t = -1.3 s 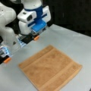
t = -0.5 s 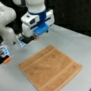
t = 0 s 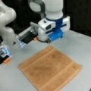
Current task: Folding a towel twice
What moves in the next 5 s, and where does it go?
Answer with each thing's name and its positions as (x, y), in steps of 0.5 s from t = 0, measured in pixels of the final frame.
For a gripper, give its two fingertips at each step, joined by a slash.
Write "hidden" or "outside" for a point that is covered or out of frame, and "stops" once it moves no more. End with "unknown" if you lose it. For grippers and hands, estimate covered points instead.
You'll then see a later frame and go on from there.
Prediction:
gripper: (50, 43)/(60, 38) (61, 48)/(73, 44) (69, 53)/(80, 50) (70, 57)/(81, 54) (72, 61)/(83, 58) (73, 63)/(84, 59) (73, 67)/(84, 64) (72, 67)/(83, 65) (73, 67)/(84, 65) (74, 68)/(83, 66) (78, 68)/(80, 67)

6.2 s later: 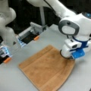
brown towel: (49, 68) (48, 67) (45, 65) (44, 65) (44, 64) (43, 64) (42, 63) (42, 62) (41, 61) (40, 61) (40, 61)
gripper: (73, 58)/(74, 58) (69, 52)/(70, 52) (62, 47)/(63, 47) (59, 46)/(60, 46) (57, 44)/(57, 44) (54, 42)/(55, 42) (53, 41)/(53, 41) (53, 42)/(54, 42) (51, 41)/(52, 41) (47, 41)/(48, 41) (49, 43)/(50, 43)

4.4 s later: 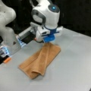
gripper: (48, 41)/(48, 41) (48, 43)/(49, 42) (50, 47)/(55, 45) (48, 47)/(57, 44) (43, 40)/(52, 38) (46, 41)/(56, 39) (54, 43)/(64, 41) (55, 45)/(65, 43) (56, 47)/(65, 45) (56, 48)/(65, 47) (54, 49)/(64, 48)

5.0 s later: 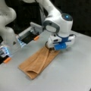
brown towel: (40, 61) (40, 61) (40, 61) (40, 61) (40, 61) (40, 61) (39, 61) (38, 62) (36, 64) (35, 65) (35, 66)
gripper: (54, 49)/(64, 48) (55, 49)/(64, 48) (54, 51)/(64, 49) (56, 51)/(62, 50) (59, 50)/(60, 50) (59, 48)/(59, 48) (56, 44)/(56, 44) (50, 44)/(50, 44) (40, 46)/(41, 46) (37, 49)/(38, 49) (32, 56)/(33, 55)

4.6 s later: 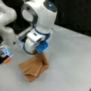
brown towel: (35, 65) (35, 67) (35, 68) (34, 69) (34, 70) (34, 70) (34, 71) (34, 70) (34, 71) stops
gripper: (36, 50)/(37, 50) (32, 57)/(32, 57) (34, 62)/(34, 62) (34, 67)/(34, 67) (29, 75)/(30, 74) (28, 80)/(28, 80) (28, 82)/(30, 78) (27, 84)/(32, 72) (25, 80)/(31, 68) (23, 75)/(30, 64) (24, 68)/(32, 57)

